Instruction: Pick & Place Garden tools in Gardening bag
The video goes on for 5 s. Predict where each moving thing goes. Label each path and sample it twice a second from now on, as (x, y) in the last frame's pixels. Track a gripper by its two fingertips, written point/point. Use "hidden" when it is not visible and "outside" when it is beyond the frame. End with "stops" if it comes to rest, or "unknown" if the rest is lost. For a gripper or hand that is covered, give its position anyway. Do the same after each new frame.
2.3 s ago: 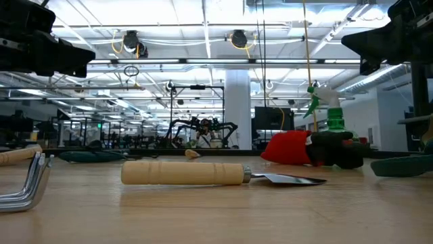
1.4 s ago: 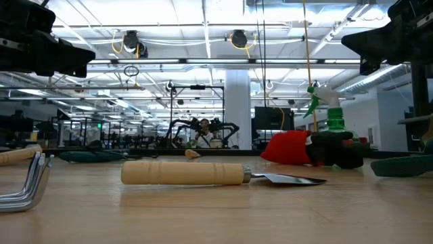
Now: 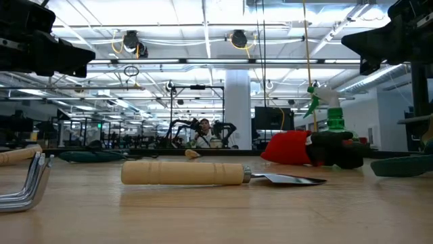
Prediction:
robot's left gripper: (94, 55)/(92, 55) (94, 55)/(92, 55) (94, 55)/(92, 54) (95, 49)/(93, 49) (95, 49)/(93, 49) (95, 49)/(93, 48) (95, 50)/(93, 49) (95, 51)/(93, 51) (95, 51)/(93, 51) (97, 53)/(95, 52) (103, 58)/(102, 57)
robot's right gripper: (345, 53)/(344, 54) (345, 52)/(344, 53) (346, 32)/(346, 32) (362, 8)/(352, 17) outside/(347, 10) outside outside outside/(409, 42) outside outside outside

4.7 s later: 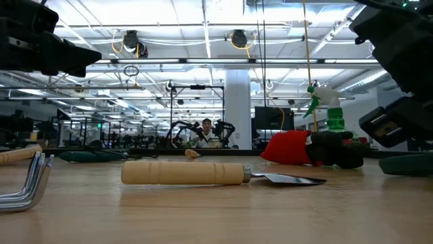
cream and green gardening bag: (425, 159) hidden hidden hidden hidden (398, 101) (372, 53) (338, 46) (286, 69) (234, 91) (216, 103)
robot's left gripper: (101, 56)/(99, 55) (103, 58)/(102, 57) (103, 58)/(102, 57) (103, 58)/(102, 57) (103, 58)/(102, 57) (103, 58)/(102, 57) (103, 58)/(102, 57) (103, 58)/(102, 57) (107, 61)/(106, 61) (108, 57)/(107, 56) (108, 57)/(107, 56)
robot's right gripper: outside outside outside outside outside outside outside outside (266, 0)/(266, 0) (222, 37)/(222, 37) (220, 55)/(220, 55)

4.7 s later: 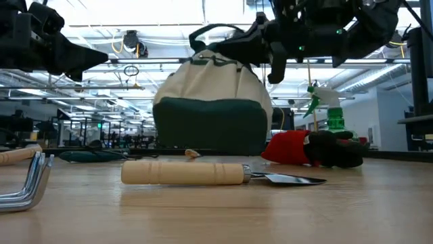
cream and green gardening bag: (213, 100) (217, 104) (222, 108) (223, 109) stops
robot's right gripper: (220, 46)/(220, 46) (222, 67)/(222, 67) (223, 61)/(223, 61) (227, 53)/(227, 53) (233, 68)/(232, 67) (233, 58)/(229, 55) (236, 38)/(231, 35) (252, 17)/(244, 17) (291, 68)/(278, 73) outside outside

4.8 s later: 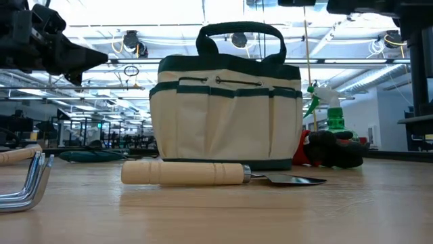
robot's left gripper: (108, 58)/(107, 57) (107, 61)/(107, 60) (107, 61)/(107, 60) (107, 61)/(107, 60) (107, 61)/(107, 60) (108, 59)/(107, 58) (108, 53)/(106, 49) (112, 40)/(107, 29) (131, 55)/(130, 51) (145, 66)/(145, 66) (141, 95)/(141, 97)
robot's right gripper: outside outside (247, 33)/(243, 34) (264, 54)/(257, 55) (282, 48)/(271, 52) (279, 29)/(262, 38) (274, 8)/(255, 19) (273, 6)/(254, 16) (273, 6)/(254, 16) (273, 8)/(254, 18) (274, 10)/(255, 19)

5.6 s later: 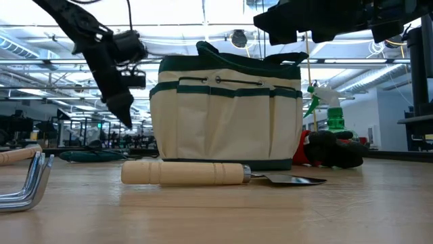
dark green pruning snips: (118, 156) (118, 156) (118, 156) (118, 156) (118, 156) (118, 156) (118, 156) (118, 156) (122, 136) (127, 117) (133, 104)
robot's left gripper: (128, 126)/(130, 129) (114, 142)/(116, 146) (116, 150)/(117, 155) (122, 149)/(123, 153) (120, 149)/(121, 153) (119, 150)/(122, 153) (124, 154)/(126, 158) (126, 153)/(126, 154) (141, 125)/(142, 125) (149, 106)/(149, 106) (159, 82)/(159, 82)

